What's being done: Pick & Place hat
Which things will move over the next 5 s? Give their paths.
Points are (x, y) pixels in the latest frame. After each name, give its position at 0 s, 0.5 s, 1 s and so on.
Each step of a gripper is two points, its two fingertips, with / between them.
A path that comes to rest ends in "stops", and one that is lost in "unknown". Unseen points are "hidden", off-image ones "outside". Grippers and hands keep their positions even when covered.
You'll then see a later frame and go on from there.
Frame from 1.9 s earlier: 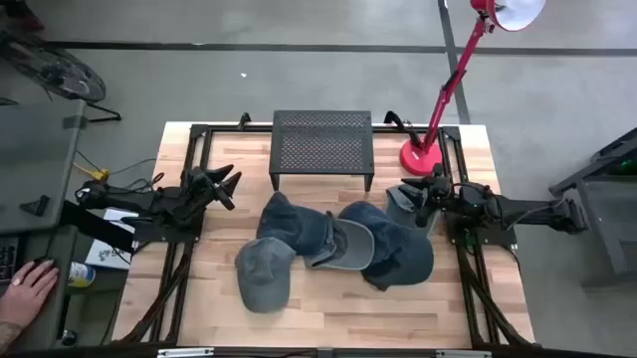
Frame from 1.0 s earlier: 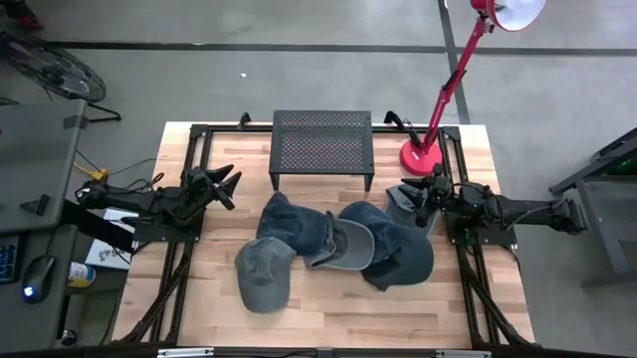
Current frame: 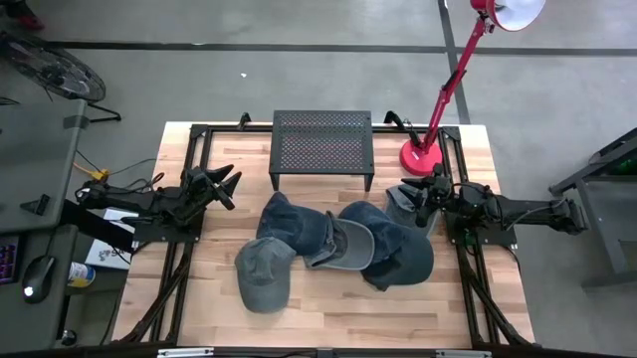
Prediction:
robot's right gripper: (398, 188)/(400, 181) (398, 188)/(400, 181) (398, 188)/(400, 181) (412, 174)/(415, 168) (432, 154)/(439, 152) (432, 176)/(442, 178) (426, 194)/(443, 200) (427, 192)/(444, 198) (424, 191)/(441, 196) (413, 185)/(428, 190) (386, 185)/(401, 189)

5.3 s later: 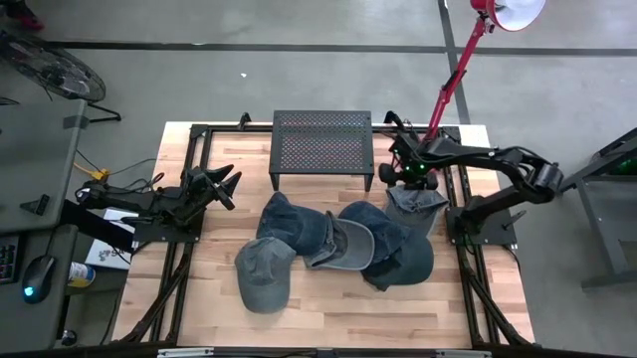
gray baseball cap: (413, 212) (414, 213) (416, 214) (420, 211) (421, 200) (415, 190) (410, 187) (409, 189) (406, 184) (401, 174) (384, 174)
robot's right gripper: (387, 187)/(402, 189) (383, 191)/(398, 194) (388, 197)/(396, 199) (401, 192)/(402, 192) (408, 184)/(409, 184) (414, 180)/(414, 180) (412, 179)/(412, 179) (412, 182)/(412, 181) (412, 175)/(412, 175) (414, 170)/(414, 169) (404, 170)/(403, 170)

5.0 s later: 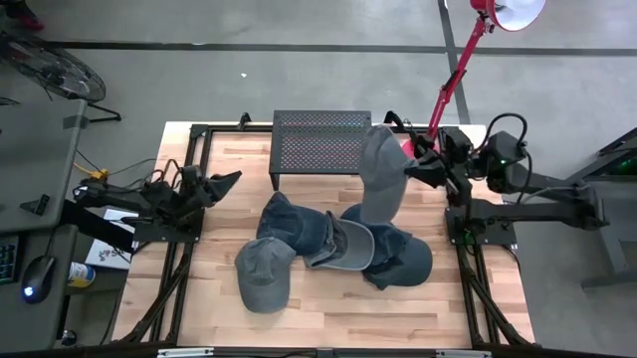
gray baseball cap: (384, 174) (383, 174) (401, 186) (419, 198) (421, 197) (422, 194) (421, 192) (417, 194) (411, 197) (404, 203) (384, 205)
robot's left gripper: (242, 174)/(240, 177) (268, 170)/(268, 176) (329, 156)/(325, 164) (372, 152)/(362, 161) (377, 147)/(366, 157) (378, 145)/(368, 157) (383, 145)/(374, 158) (385, 159)/(376, 173) (380, 164)/(371, 173) (371, 178)/(371, 178) (366, 175)/(366, 175)
robot's right gripper: (404, 170)/(403, 170) (407, 167)/(407, 167) (446, 186)/(445, 185) (461, 191)/(460, 191) (464, 189)/(463, 189) (464, 185)/(463, 185) (464, 184)/(463, 184) (461, 184)/(460, 183) (453, 184)/(452, 183) (445, 188)/(443, 187) (418, 206)/(416, 206)

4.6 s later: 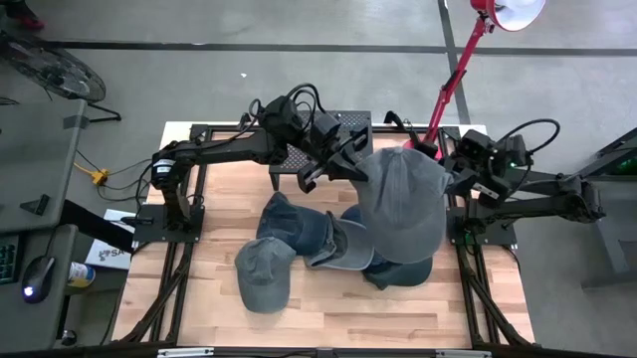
gray baseball cap: (402, 204) (379, 205) (372, 195) (366, 185) (358, 190) (350, 199) (345, 205) (339, 210) (337, 213) (338, 215) (343, 207)
robot's left gripper: (370, 179)/(369, 179) (366, 175)/(366, 175) (369, 177)/(369, 177) (353, 157)/(353, 157) (350, 165)/(350, 165) (350, 185)/(350, 185) (348, 198)/(348, 198) (344, 202)/(344, 202) (344, 200)/(344, 200) (346, 198)/(346, 198) (350, 190)/(350, 193)
robot's right gripper: (440, 191)/(438, 189) (416, 208)/(413, 207) (423, 206)/(411, 203) (402, 191)/(394, 186) (398, 176)/(391, 170) (397, 175)/(390, 166) (380, 181)/(375, 170) (366, 192)/(359, 175) (359, 195)/(354, 181) (358, 192)/(356, 189) (362, 183)/(361, 180)

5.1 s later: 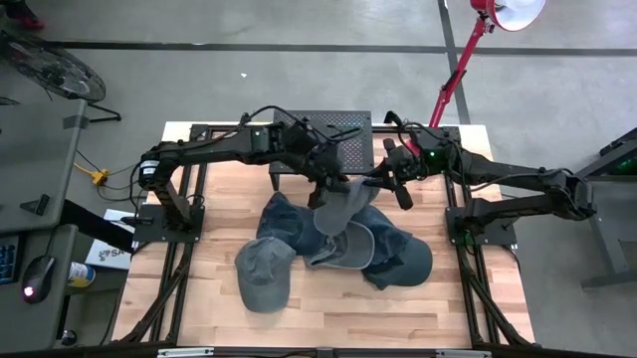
gray baseball cap: (344, 205) (360, 171) (350, 158) (342, 149) (344, 144) (346, 137) (346, 134) stops
robot's left gripper: (351, 185)/(350, 191) (333, 139)/(336, 156) (317, 130)/(322, 147) (291, 129)/(295, 146) (286, 139)/(287, 155) (287, 150)/(287, 164) (288, 148)/(288, 162) (288, 148)/(289, 162) (288, 148)/(289, 162) (287, 147)/(288, 160) (279, 141)/(280, 156)
robot's right gripper: (362, 182)/(361, 179) (363, 161)/(363, 157) (343, 142)/(343, 138) (340, 123)/(341, 120) (341, 109)/(342, 106) (344, 102)/(344, 99) (344, 102)/(343, 99) (338, 103)/(338, 100) (336, 105)/(337, 94) (343, 94)/(347, 80) (363, 111)/(368, 96)

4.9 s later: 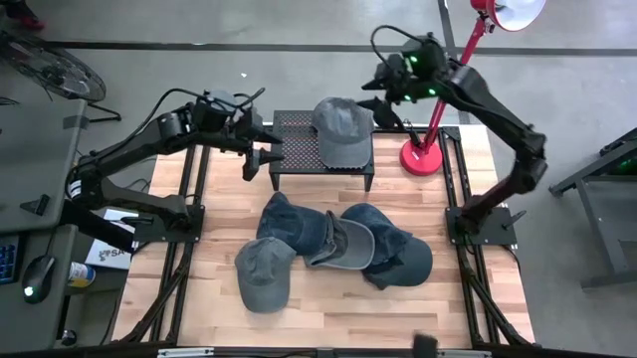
robot's left gripper: (282, 142)/(283, 157) (268, 143)/(269, 158) (265, 175)/(266, 187) (270, 202)/(272, 213) (273, 218)/(275, 231) (251, 201)/(258, 212) (252, 202)/(261, 208) (255, 211)/(264, 214) (259, 219)/(270, 223) (256, 220)/(264, 222) (257, 222)/(258, 222)
robot's right gripper: (358, 105)/(362, 90) (371, 150)/(374, 133) (365, 208)/(367, 191) (359, 252)/(359, 235) (348, 279)/(348, 262) (335, 271)/(341, 255) stops

